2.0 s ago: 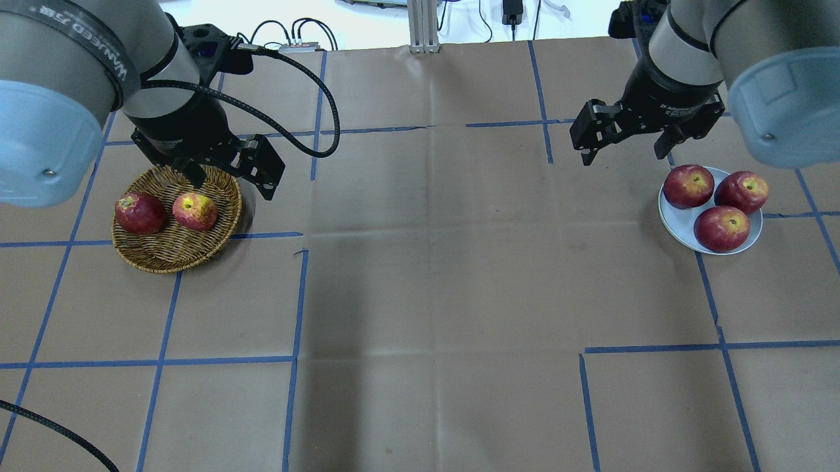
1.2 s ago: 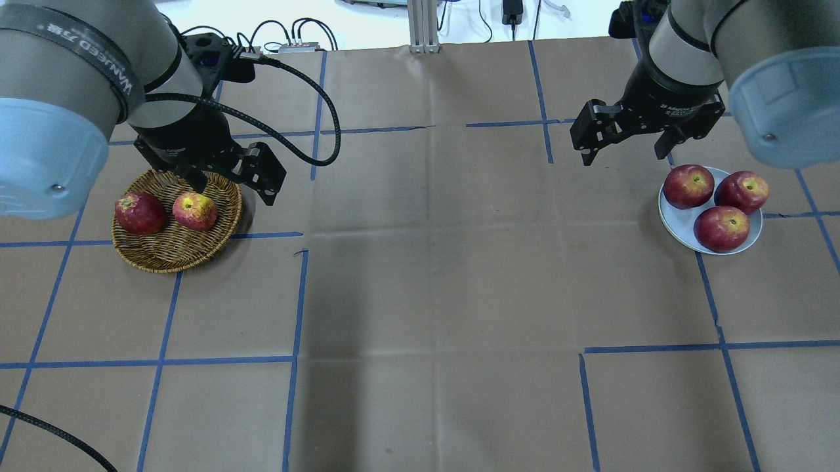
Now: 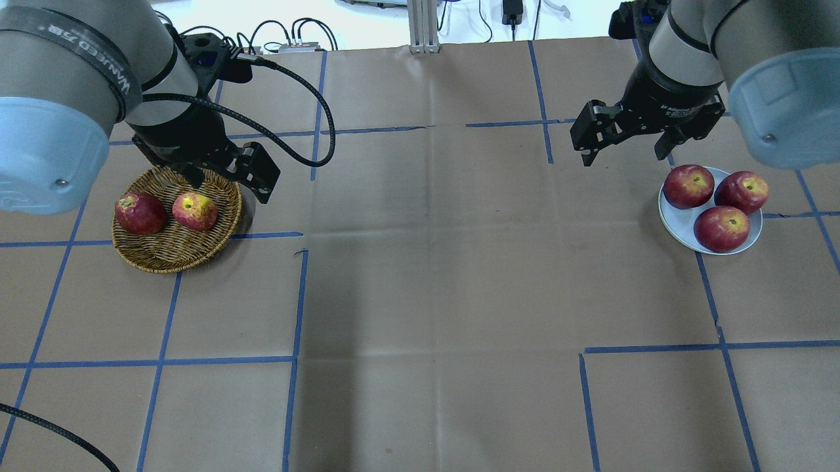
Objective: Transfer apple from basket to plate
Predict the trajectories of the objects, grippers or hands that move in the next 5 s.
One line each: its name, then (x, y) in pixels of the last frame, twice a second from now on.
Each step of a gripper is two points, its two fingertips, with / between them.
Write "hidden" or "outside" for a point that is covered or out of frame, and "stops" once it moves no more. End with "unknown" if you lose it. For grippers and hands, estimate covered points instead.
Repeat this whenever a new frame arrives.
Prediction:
red-yellow apple: (194, 211) (194, 211) (194, 211) (193, 211) (192, 210) (194, 199) (224, 178) (330, 179) (411, 200) (440, 216) (437, 219)
robot's left gripper: (205, 185)/(266, 198) (174, 189)/(226, 205) (161, 196)/(203, 211) (171, 199)/(210, 211) (185, 207)/(219, 216) (184, 202)/(207, 209) (210, 168)/(236, 174) (323, 178)/(351, 181) (418, 199)/(444, 201) (427, 213)/(453, 215) (423, 218)/(449, 220)

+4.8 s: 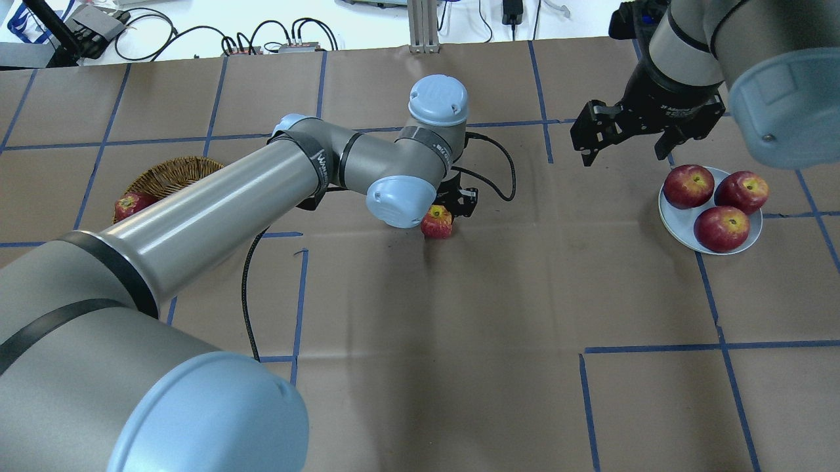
red-yellow apple: (437, 220) (436, 218) (436, 218) (436, 218) (436, 218) (436, 218) (436, 218) (436, 218) (436, 218) (439, 211) (479, 180)
robot's left gripper: (424, 218)/(450, 220) (415, 212)/(454, 214) (337, 171)/(390, 172) (203, 158)/(266, 161) (175, 165)/(239, 169) (175, 164)/(239, 168) (175, 164)/(239, 168) (175, 164)/(239, 168) (179, 166)/(242, 170) (182, 168)/(245, 172) (185, 169)/(247, 173)
robot's right gripper: (588, 160)/(655, 154) (588, 160)/(655, 154) (588, 159)/(655, 154) (580, 153)/(647, 147) (510, 156)/(571, 151) (445, 173)/(499, 170) (428, 188)/(477, 185) (417, 204)/(463, 202) (418, 214)/(462, 212) (427, 209)/(454, 207) (463, 176)/(491, 175)

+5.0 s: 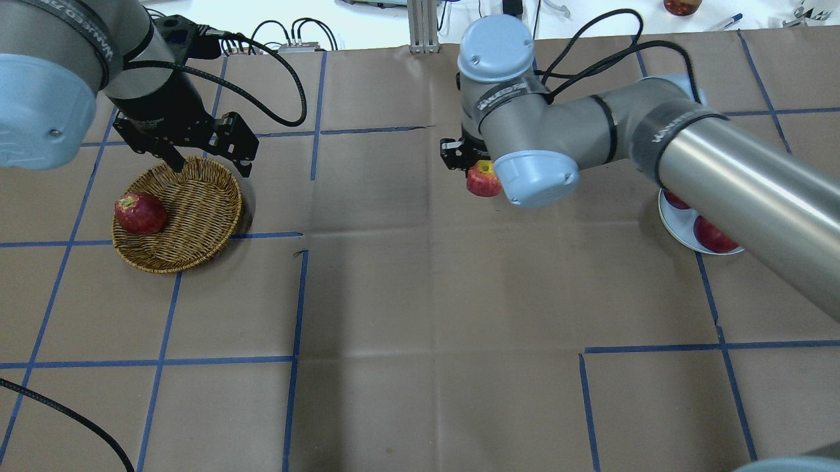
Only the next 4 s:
red-yellow apple: (484, 177) (613, 155) (738, 164) (741, 185) (737, 185) stops
robot's right gripper: (472, 172)/(501, 172) (595, 151)/(627, 147) (710, 163)/(741, 156) (721, 184)/(750, 178) (718, 186)/(746, 180) (719, 168)/(769, 156) (711, 141)/(769, 129) (634, 147)/(700, 137) (601, 154)/(668, 145)

